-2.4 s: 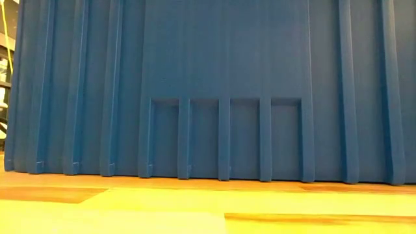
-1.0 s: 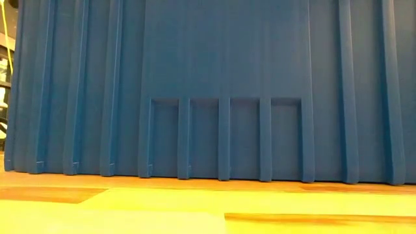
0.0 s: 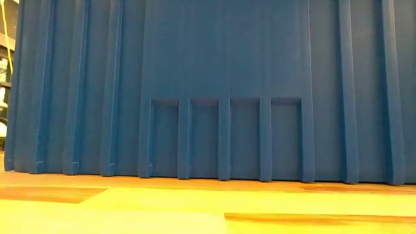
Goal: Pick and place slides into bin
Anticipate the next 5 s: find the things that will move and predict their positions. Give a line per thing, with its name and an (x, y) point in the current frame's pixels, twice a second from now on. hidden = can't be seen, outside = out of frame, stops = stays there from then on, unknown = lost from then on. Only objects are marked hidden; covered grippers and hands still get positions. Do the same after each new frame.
blue ribbed plastic bin: (217, 88) (217, 88) (213, 89) (208, 90) (198, 91) (192, 91) stops

